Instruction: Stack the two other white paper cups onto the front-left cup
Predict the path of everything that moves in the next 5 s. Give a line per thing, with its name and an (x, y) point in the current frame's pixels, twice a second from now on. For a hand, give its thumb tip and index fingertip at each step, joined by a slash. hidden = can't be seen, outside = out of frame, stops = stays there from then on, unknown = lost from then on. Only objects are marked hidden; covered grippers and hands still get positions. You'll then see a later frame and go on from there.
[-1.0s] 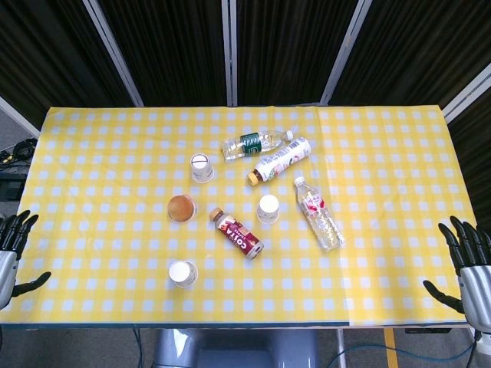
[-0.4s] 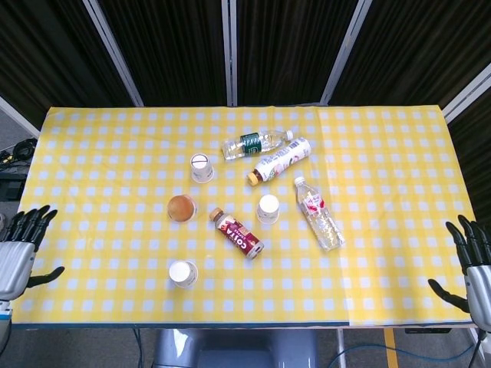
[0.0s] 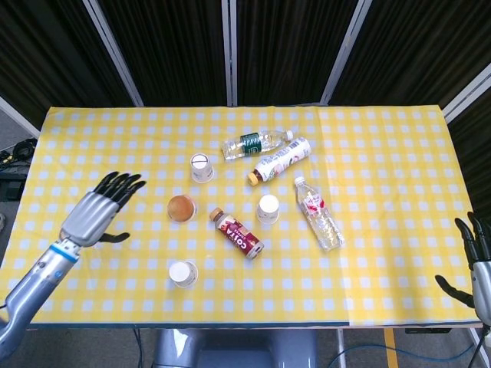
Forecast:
plain white paper cup: (268, 209) (268, 209) (268, 209) (268, 209) (268, 205) (256, 198) (218, 211) (180, 247) (179, 271) stops
left robot hand: (129, 235)/(146, 182) (206, 215)/(237, 180) (241, 216)/(272, 190) (263, 215)/(286, 196) (265, 209)/(281, 196) (251, 202)/(267, 190) (210, 215)/(227, 202) (171, 253)/(188, 239) (168, 277)/(187, 265) (168, 278)/(187, 267) (158, 280)/(206, 250)
right robot hand: (436, 277)/(456, 219) (449, 272)/(473, 215) (457, 269)/(482, 213) (460, 268)/(486, 212) (462, 268)/(488, 212) (456, 269)/(481, 213) (449, 270)/(472, 214) (443, 272)/(462, 215) (443, 272)/(462, 215) (445, 271)/(466, 215) (446, 271)/(466, 215)

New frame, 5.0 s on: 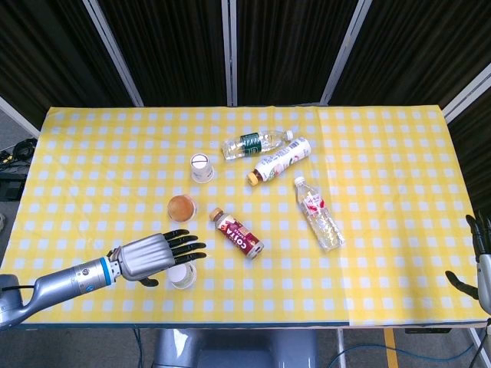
white paper cup with black line: (202, 168) (202, 168) (202, 168) (202, 168) (199, 173) (203, 167) (194, 187) (176, 250) (173, 274) (170, 269) (169, 271)
left robot hand: (158, 284)/(206, 255) (161, 225)/(195, 182) (193, 183)/(213, 142) (194, 179)/(209, 146) (194, 178)/(202, 159) (196, 173)/(203, 154) (185, 195)/(196, 174) (162, 256)/(181, 240) (159, 280)/(179, 264) (157, 274)/(177, 260) (154, 281)/(176, 263)

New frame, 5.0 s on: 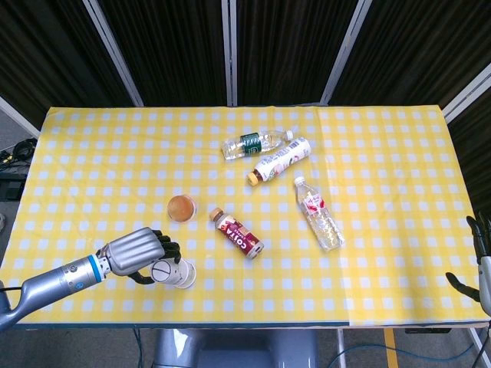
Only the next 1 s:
white paper cup with black line: (169, 271) (180, 274) (180, 274)
left robot hand: (154, 281)/(176, 263) (153, 281)/(195, 246) (134, 243)/(154, 192)

